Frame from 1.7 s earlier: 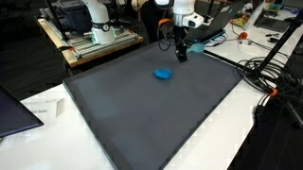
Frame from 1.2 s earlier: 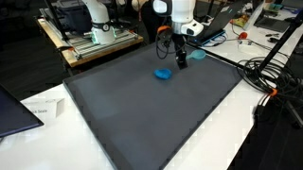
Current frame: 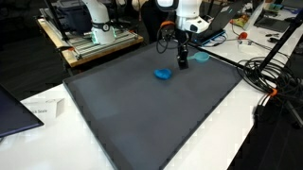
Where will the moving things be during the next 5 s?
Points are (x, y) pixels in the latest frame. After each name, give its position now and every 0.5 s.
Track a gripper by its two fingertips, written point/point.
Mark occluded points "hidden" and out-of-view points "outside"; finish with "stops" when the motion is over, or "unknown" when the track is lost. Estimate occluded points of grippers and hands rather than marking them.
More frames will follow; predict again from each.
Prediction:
teal scoop with black grip block: (194, 59) (191, 61) (188, 64) (187, 68) (185, 72) (185, 74) (187, 73) (183, 66) (178, 58) (176, 56) (176, 55)
gripper: (181, 65)/(180, 59) (177, 65)/(176, 59) (175, 68)/(174, 62) (170, 71)/(171, 64) (169, 75)/(171, 68) (168, 78)/(171, 70) (171, 77)/(174, 68) (168, 72)/(170, 63) (162, 64)/(164, 56) (162, 62)/(164, 55) (163, 61)/(164, 55)

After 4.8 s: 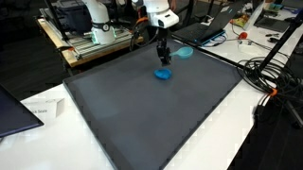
teal scoop with black grip block: (176, 55) (176, 56) (175, 58) (178, 56) (183, 53) (183, 56) (186, 54) (186, 57) (187, 60) (188, 64) (188, 66)
gripper: (163, 61)/(164, 55) (163, 60)/(165, 55) (162, 61)/(163, 57) (165, 57)/(167, 54) (171, 55)/(172, 54) (172, 56)/(172, 56) (176, 53)/(175, 54) (177, 55)/(176, 55) (179, 58)/(177, 58) (180, 61)/(178, 59) (177, 63)/(178, 60)

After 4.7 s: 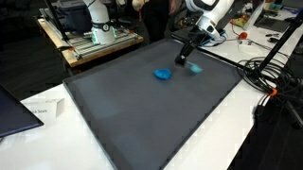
teal scoop with black grip block: (188, 65) (187, 66) (189, 69) (189, 71) (188, 73) (188, 68) (183, 60) (177, 50) (170, 37) (167, 28) (164, 23)
gripper: (179, 61)/(178, 59) (177, 63)/(177, 60) (177, 66)/(179, 61) (177, 68)/(180, 63) (174, 70)/(177, 64) (173, 67)/(177, 60) (169, 58)/(174, 52) (161, 49)/(166, 43) (155, 37)/(157, 31) (151, 29)/(152, 23) (148, 26)/(150, 21)

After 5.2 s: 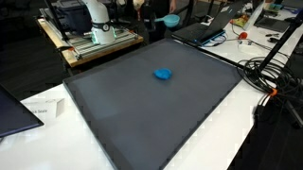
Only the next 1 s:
teal scoop with black grip block: (163, 22) (158, 43) (157, 63)
gripper: (147, 26)/(149, 21) (147, 29)/(149, 22) (150, 32)/(151, 25)

